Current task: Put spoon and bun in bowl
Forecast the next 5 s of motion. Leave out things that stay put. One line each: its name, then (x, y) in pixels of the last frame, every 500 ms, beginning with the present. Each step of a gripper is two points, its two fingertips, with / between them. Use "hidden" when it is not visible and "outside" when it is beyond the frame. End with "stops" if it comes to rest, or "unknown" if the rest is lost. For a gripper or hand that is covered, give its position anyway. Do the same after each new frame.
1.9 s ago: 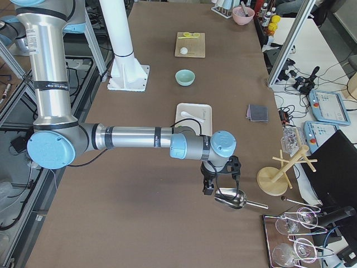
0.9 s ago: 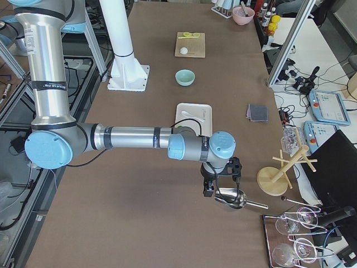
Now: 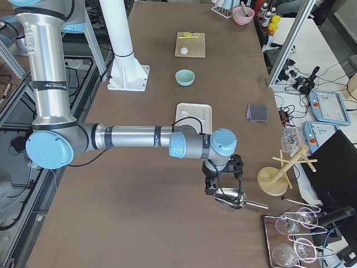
robot's left gripper: outside outside outside outside outside (209, 6)/(207, 8) (209, 18)/(206, 20) (209, 20)/(206, 23) stops
robot's right gripper: (206, 171)/(207, 190) (207, 170)/(208, 189) (213, 157)/(216, 176) (217, 139)/(222, 155) (215, 118)/(218, 133) (210, 113)/(210, 127) (207, 108)/(205, 120) (199, 110)/(196, 121) (196, 113)/(194, 123) (196, 116)/(194, 123) (196, 116)/(196, 117)

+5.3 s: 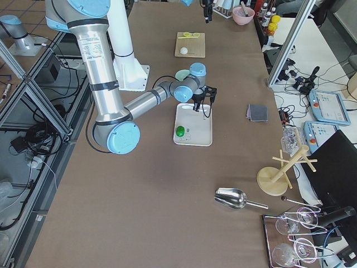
white spoon: (192, 109) (195, 95) (195, 84) (195, 77) (195, 75) (194, 74) (193, 73) (192, 72) (189, 76) stops
robot's left gripper: (209, 23)/(206, 25) (202, 36)/(198, 39) (193, 43)/(189, 47) (186, 46)/(183, 51) (183, 49)/(181, 52) (183, 49)/(182, 49) (188, 43)/(187, 44) (192, 43)/(192, 43) (196, 43)/(195, 43) (197, 43)/(197, 43) (195, 49)/(195, 49)
robot's right gripper: (197, 110)/(197, 111) (200, 97)/(200, 98) (200, 84)/(200, 85) (199, 78)/(199, 79) (199, 76)/(199, 77) (199, 75)/(199, 76) (197, 70)/(197, 71) (197, 73)/(197, 73) (193, 74)/(193, 75) (193, 70)/(192, 76) (200, 65)/(199, 77)

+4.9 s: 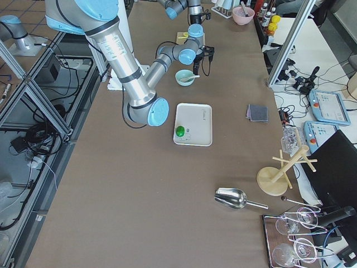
white round bun: hidden hidden hidden (189, 62) (186, 66) (183, 73) (180, 78) stops
robot's left gripper: (197, 45)/(197, 46) (189, 60)/(189, 61) (184, 70)/(184, 70) (187, 68)/(185, 70) (202, 46)/(200, 52) (216, 12)/(213, 19) outside outside outside outside outside
robot's right gripper: (198, 64)/(196, 75) (204, 76)/(204, 88) (206, 86)/(206, 98) (211, 87)/(212, 100) (217, 100)/(219, 114) (216, 126)/(222, 141) (209, 155)/(212, 172) (203, 167)/(204, 186) stops

